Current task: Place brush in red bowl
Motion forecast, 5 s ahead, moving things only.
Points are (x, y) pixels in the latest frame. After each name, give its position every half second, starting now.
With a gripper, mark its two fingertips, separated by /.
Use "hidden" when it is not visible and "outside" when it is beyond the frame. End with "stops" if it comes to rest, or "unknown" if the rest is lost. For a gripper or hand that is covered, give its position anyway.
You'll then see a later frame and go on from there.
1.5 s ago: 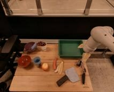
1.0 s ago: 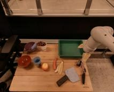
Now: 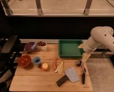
robot's right gripper: (83, 62)/(79, 49) (83, 62)/(79, 49) (83, 62)/(79, 49) (85, 63)/(84, 51) (87, 65)/(88, 55) (86, 68)/(89, 57) (86, 69)/(88, 59) (86, 70)/(88, 60) (84, 71)/(87, 63) (82, 73)/(86, 65) (82, 73)/(84, 68)

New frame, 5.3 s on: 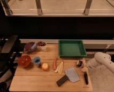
black-handled dish brush: (83, 71) (83, 70) (80, 67) (74, 65) (71, 64) (69, 62) (58, 58) (50, 57) (48, 57) (50, 53) (43, 51)
robot's right gripper: (82, 71)/(84, 69) (83, 69)/(83, 69) (81, 65)/(81, 64) (71, 62)/(71, 61) (70, 62)/(70, 61) (68, 60)/(68, 59) (58, 56)/(58, 56) (47, 55)/(47, 54) (47, 55)/(47, 54) (49, 52)/(49, 51) (43, 48)/(43, 48)

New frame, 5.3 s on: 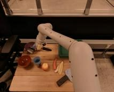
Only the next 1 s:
black-handled dish brush: (39, 50) (35, 52) (31, 55)
robot's right gripper: (38, 48)/(38, 47) (32, 50)/(32, 49) (28, 54)/(28, 53)

